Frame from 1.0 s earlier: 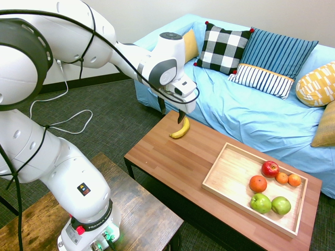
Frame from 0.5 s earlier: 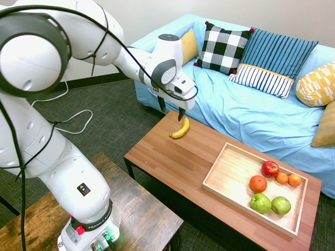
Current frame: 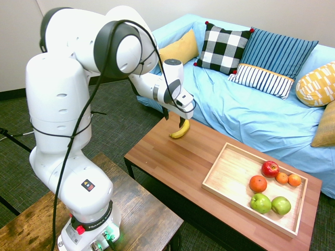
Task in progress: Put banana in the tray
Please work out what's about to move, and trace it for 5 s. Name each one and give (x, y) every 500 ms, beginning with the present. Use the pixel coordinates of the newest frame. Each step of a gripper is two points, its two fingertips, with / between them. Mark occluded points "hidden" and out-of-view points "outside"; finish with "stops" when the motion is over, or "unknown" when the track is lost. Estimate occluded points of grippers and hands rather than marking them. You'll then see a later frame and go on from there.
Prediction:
yellow banana: (182, 130) (182, 130) (182, 130) (182, 130) (181, 130) (183, 126) (208, 141) (230, 154) (236, 168) (236, 174) (236, 174)
gripper: (181, 127)/(169, 120) (186, 136)/(176, 128) (190, 136)/(180, 129) (190, 135)/(180, 128) (187, 133)/(181, 129) (187, 131)/(184, 129) (210, 131)/(207, 128) (237, 159)/(233, 156) (242, 173)/(239, 169) (241, 178)/(238, 174) (243, 178)/(237, 171)

